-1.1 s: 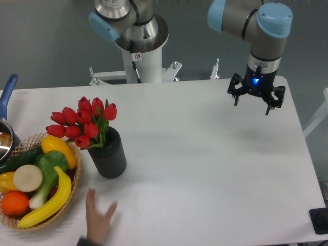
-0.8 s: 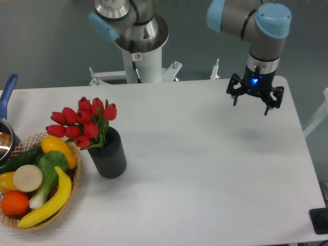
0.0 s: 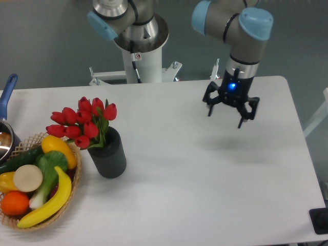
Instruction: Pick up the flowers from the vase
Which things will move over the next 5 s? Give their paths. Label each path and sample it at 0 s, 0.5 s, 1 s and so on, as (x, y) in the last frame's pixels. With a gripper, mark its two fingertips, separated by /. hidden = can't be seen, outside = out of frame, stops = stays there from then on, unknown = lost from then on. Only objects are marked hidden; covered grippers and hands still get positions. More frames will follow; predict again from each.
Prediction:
red tulip bouquet: (85, 124) (85, 124) (85, 124) (84, 124) (80, 123) (79, 125) (90, 126) (97, 118) (107, 106) (138, 94) (196, 120)
dark gray cylindrical vase: (108, 153) (108, 153) (108, 153) (107, 153) (106, 153) (105, 151) (110, 145) stops
gripper: (235, 126)/(208, 114) (195, 139)/(168, 124) (151, 144)/(127, 122) (103, 136)/(86, 111) (96, 135)/(83, 111) (90, 128)/(89, 126) (98, 127)/(97, 126) (100, 117)/(98, 115) (108, 101)/(106, 99) (132, 93)/(130, 91) (191, 116)/(189, 115)

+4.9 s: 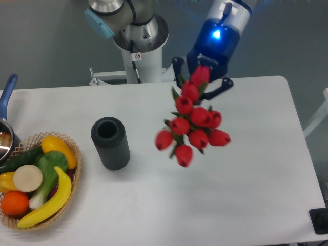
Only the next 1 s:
red tulip bouquet: (192, 118) (230, 133) (244, 128)
gripper: (186, 114)/(184, 113) (220, 124)/(218, 123) (238, 114)/(236, 113)

